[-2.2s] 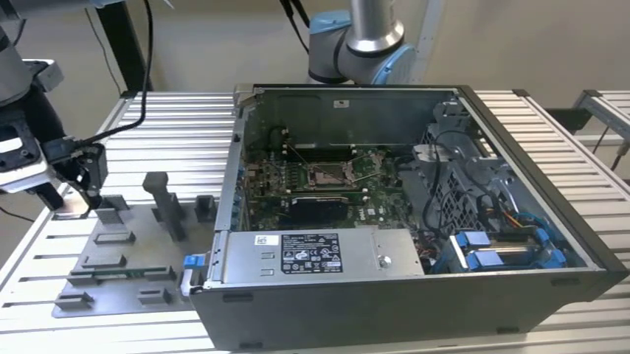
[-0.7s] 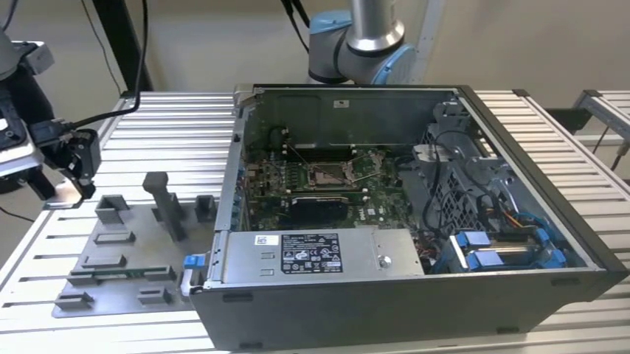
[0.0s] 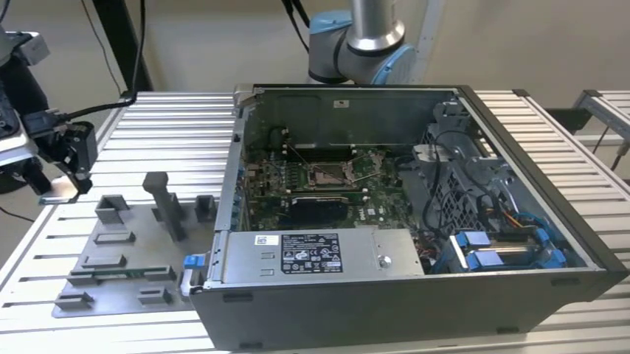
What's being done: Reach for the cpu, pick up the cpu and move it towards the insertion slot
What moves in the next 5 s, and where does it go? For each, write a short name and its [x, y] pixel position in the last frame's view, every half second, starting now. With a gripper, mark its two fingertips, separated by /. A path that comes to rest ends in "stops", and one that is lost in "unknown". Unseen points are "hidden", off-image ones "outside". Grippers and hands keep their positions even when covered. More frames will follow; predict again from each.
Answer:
square silver CPU chip: [58, 191] [54, 184] [49, 179] [44, 173] [35, 161] [26, 148] [15, 134] [9, 126] [9, 123] [13, 123] [28, 122]
gripper: [73, 188]/[73, 188] [69, 182]/[69, 182] [65, 177]/[65, 177] [61, 171]/[61, 171] [53, 159]/[53, 159] [43, 146]/[43, 146] [33, 131]/[33, 131] [27, 122]/[27, 122] [26, 122]/[26, 122] [31, 121]/[31, 121] [46, 121]/[46, 121]

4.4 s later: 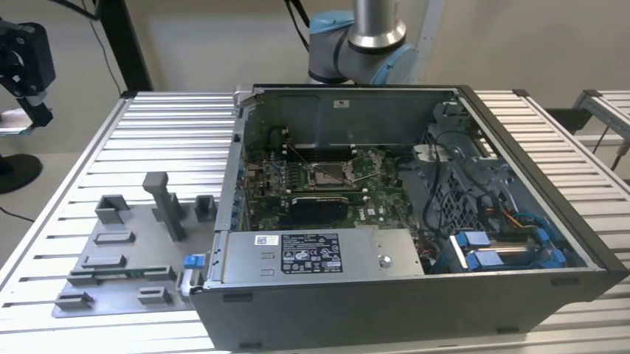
square silver CPU chip: [10, 123] [25, 122] [39, 122] [54, 122] [70, 121] [87, 121] [106, 121] [123, 120] [143, 120] [163, 119] [182, 118]
gripper: [29, 121]/[29, 121] [43, 121]/[43, 121] [58, 120]/[58, 120] [74, 120]/[74, 120] [88, 120]/[88, 120] [105, 120]/[105, 120] [122, 119]/[122, 119] [138, 119]/[138, 119] [158, 119]/[158, 119] [178, 118]/[178, 118] [195, 117]/[195, 117]

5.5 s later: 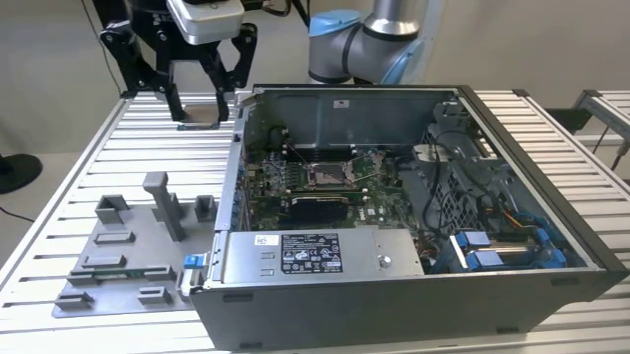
square silver CPU chip: [199, 117] [211, 117] [224, 117] [236, 117] [248, 117] [260, 117] [271, 117] [286, 116] [301, 115] [316, 114] [332, 113]
gripper: [210, 117]/[210, 117] [224, 117]/[224, 117] [234, 117]/[234, 117] [244, 117]/[244, 117] [255, 117]/[255, 117] [268, 117]/[268, 117] [281, 116]/[281, 116] [297, 116]/[297, 116] [314, 116]/[314, 116] [329, 116]/[329, 116] [336, 115]/[336, 115]

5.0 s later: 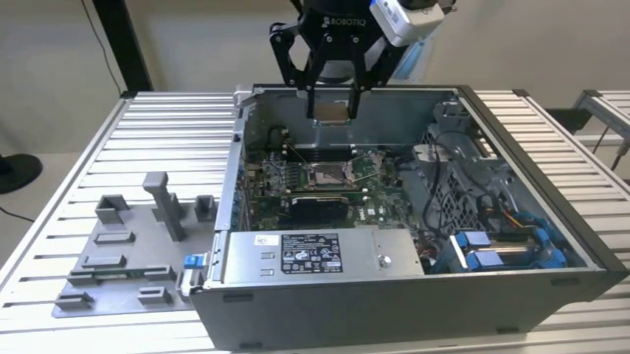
square silver CPU chip: [332, 113] [333, 113] [335, 112] [338, 109] [341, 104] [344, 99] [344, 95] [345, 91] [345, 86] [345, 83] [344, 79]
gripper: [336, 115]/[336, 115] [338, 114]/[338, 114] [338, 114]/[338, 114] [342, 111]/[342, 111] [345, 106]/[345, 106] [348, 101]/[348, 101] [349, 96]/[349, 96] [349, 92]/[349, 92] [349, 88]/[349, 88] [349, 83]/[349, 83] [348, 79]/[348, 79]

